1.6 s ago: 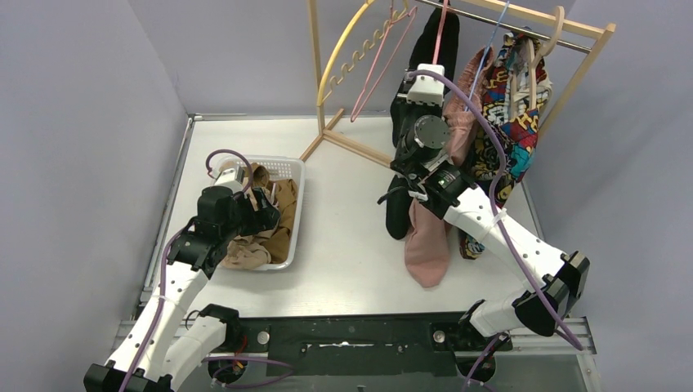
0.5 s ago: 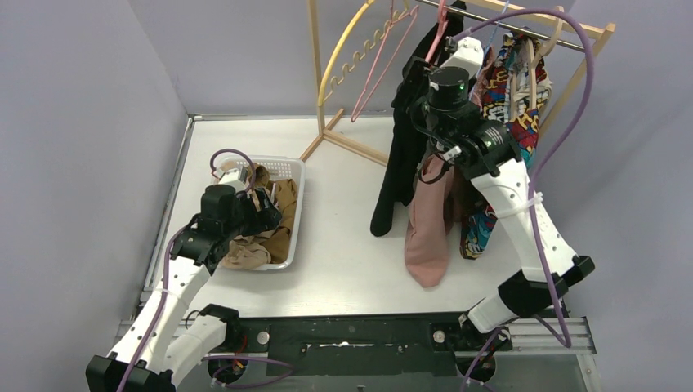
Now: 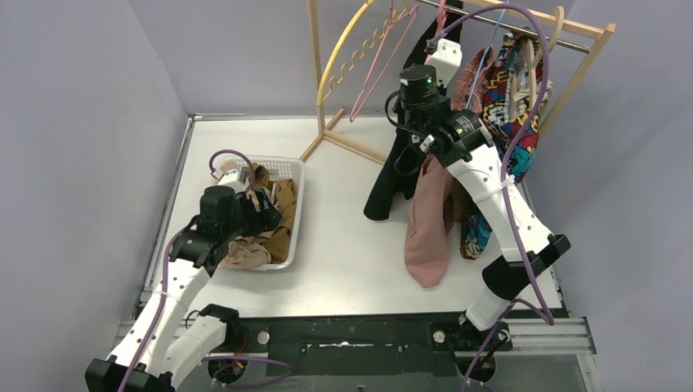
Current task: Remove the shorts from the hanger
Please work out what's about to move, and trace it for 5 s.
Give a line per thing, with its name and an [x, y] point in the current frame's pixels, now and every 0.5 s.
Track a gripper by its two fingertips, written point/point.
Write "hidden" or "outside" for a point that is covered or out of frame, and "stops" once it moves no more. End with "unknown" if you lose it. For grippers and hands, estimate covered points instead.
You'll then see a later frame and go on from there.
thick pink plastic hanger: [435, 47] [431, 47] [427, 48] [422, 49] [416, 49] [415, 49] [415, 50] [416, 51] stops
robot's left gripper: [260, 218]/[280, 214] [261, 219]/[281, 215] [262, 219]/[281, 215] [263, 217]/[283, 214] [304, 191]/[320, 198] [351, 179]/[371, 193] [373, 133]/[399, 145] [386, 97]/[403, 103] [391, 101]/[393, 102] [403, 94]/[405, 95] [399, 87]/[402, 88]
robot's right gripper: [406, 96]/[411, 97] [411, 94]/[415, 95] [415, 87]/[419, 87] [394, 88]/[418, 89] [390, 94]/[425, 92] [395, 197]/[420, 180] [389, 240]/[410, 227] [392, 237]/[414, 225] [388, 236]/[411, 226] stops

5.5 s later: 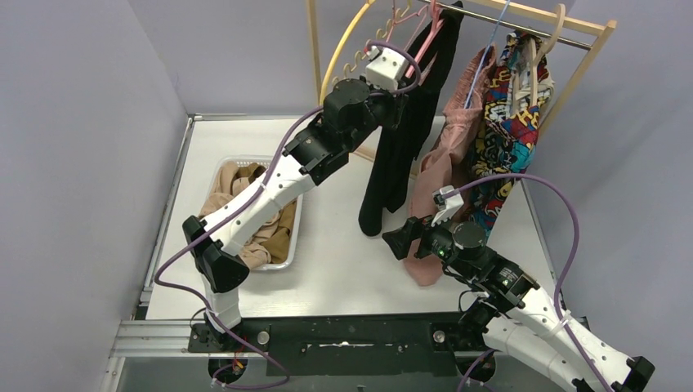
robot's left gripper: [399, 91]/[405, 95] [385, 99]/[398, 105] [385, 113]/[396, 119] [392, 112]/[392, 112] [400, 107]/[401, 107] [394, 104]/[394, 104] [394, 101]/[395, 101] [385, 89]/[398, 96] [386, 100]/[396, 105] [389, 105]/[389, 105] [397, 104]/[397, 105]

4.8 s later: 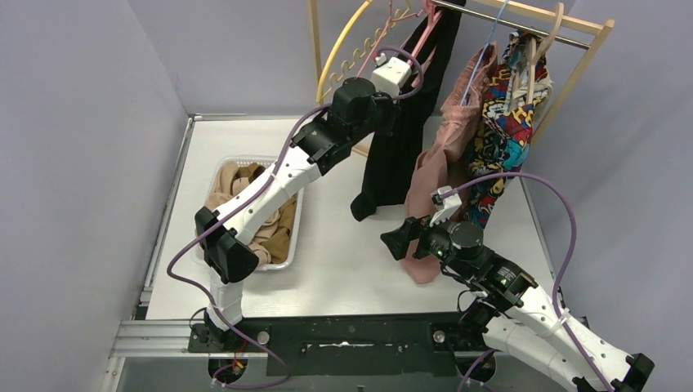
robot's left gripper: [396, 107]/[397, 107] [393, 97]/[394, 98] [381, 93]/[393, 100] [384, 88]/[388, 90] [383, 103]/[389, 106] [389, 100]/[390, 101] [389, 92]/[390, 93] [382, 77]/[395, 85] [389, 91]/[396, 96] [396, 92]/[398, 93] [396, 97]/[397, 98]

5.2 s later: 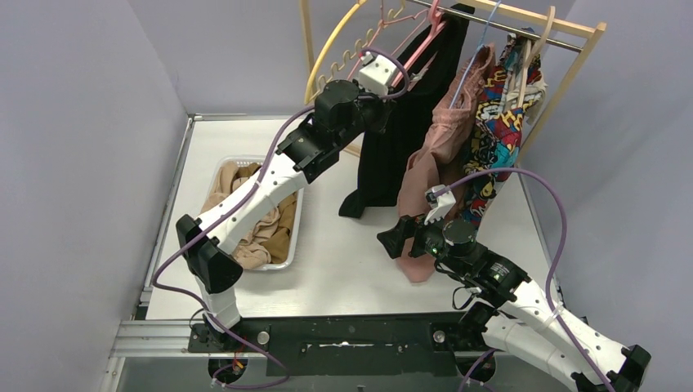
black shorts: [402, 116] [401, 117] [396, 120] [386, 126] [379, 131] [374, 135] [364, 146] [350, 180] [350, 184] [350, 187] [351, 190]
thick pink plastic hanger: [419, 56] [418, 57] [411, 59] [398, 62] [391, 66] [388, 70] [373, 82] [357, 123] [359, 130] [361, 136] [364, 142]
wooden clothes rack: [442, 87] [440, 87] [437, 87] [435, 89] [428, 92] [417, 95] stops
robot's left gripper: [391, 97]/[392, 98] [391, 95]/[392, 96] [386, 100]/[388, 101] [378, 82]/[380, 83] [351, 122]/[353, 123] [365, 114]/[367, 115] [347, 123]/[349, 124] [332, 166]/[334, 167] [333, 171]/[335, 172] [334, 175]/[336, 176] [337, 181]/[338, 182]
robot's right gripper: [380, 234]/[404, 226] [380, 234]/[404, 226] [379, 234]/[404, 226] [378, 234]/[403, 226] [377, 226]/[400, 217] [373, 214]/[397, 205] [383, 225]/[406, 213] [403, 251]/[427, 254] [423, 248]/[447, 266] [437, 243]/[459, 261] [444, 228]/[465, 246]

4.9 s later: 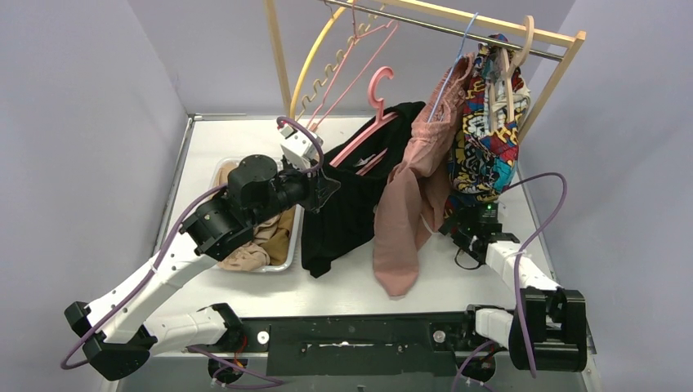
black shorts: [351, 189] [351, 193] [351, 194] [353, 195] [350, 200] [349, 210] [348, 214] [347, 217] stops
thick pink plastic hanger: [364, 141] [366, 145] [368, 148] [369, 151] [363, 165] [354, 182] [355, 188] [357, 191] [356, 194] stops
wooden clothes rack: [417, 95] [417, 95] [417, 92] [417, 86] stops
robot's left gripper: [336, 180]/[338, 181] [338, 183]/[339, 185] [339, 184]/[340, 186] [341, 187]/[342, 188] [336, 200]/[337, 201] [324, 218]/[325, 219] [327, 223]/[329, 224] [331, 223]/[332, 225] [327, 230]/[328, 231] [328, 229]/[329, 230] [320, 220]/[330, 228]
robot's right gripper: [444, 230]/[465, 247] [442, 234]/[463, 253] [439, 232]/[459, 251] [448, 218]/[465, 236] [453, 210]/[473, 228] [446, 213]/[465, 218] [441, 196]/[457, 189] [348, 201]/[370, 188] [371, 161]/[393, 157] [357, 170]/[369, 166] [363, 171]/[367, 169]

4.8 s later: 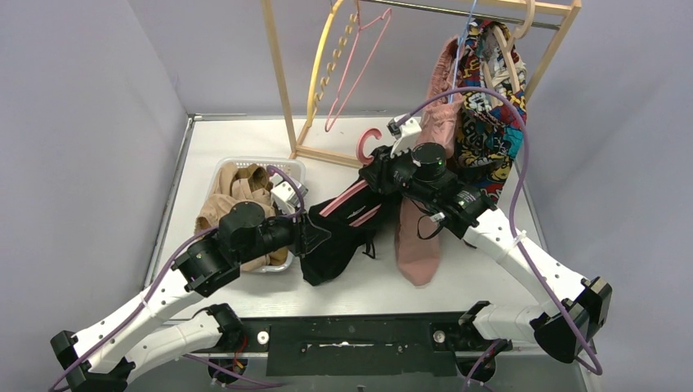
black shorts: [349, 219] [347, 224] [349, 227] [349, 227] [351, 227] [363, 227] stops
thick pink plastic hanger: [355, 196] [357, 201] [360, 205] [361, 203] [363, 201] [366, 198] [366, 199] [365, 202] [363, 204] [354, 196] [348, 182]
robot's left gripper: [327, 229]/[329, 230] [315, 207]/[328, 216] [323, 215]/[323, 215] [317, 215]/[317, 215] [302, 224]/[302, 224] [292, 225]/[304, 227] [280, 218]/[296, 222] [313, 224]/[320, 227] [317, 238]/[317, 238] [312, 233]/[312, 234] [302, 221]/[303, 221]
robot's right gripper: [363, 170]/[367, 168] [365, 178]/[368, 177] [369, 182]/[373, 181] [376, 178]/[380, 177] [381, 173]/[385, 172] [382, 168]/[386, 168] [376, 172]/[380, 172] [371, 176]/[375, 175] [369, 177]/[373, 176] [361, 177]/[375, 173] [377, 189]/[393, 184]

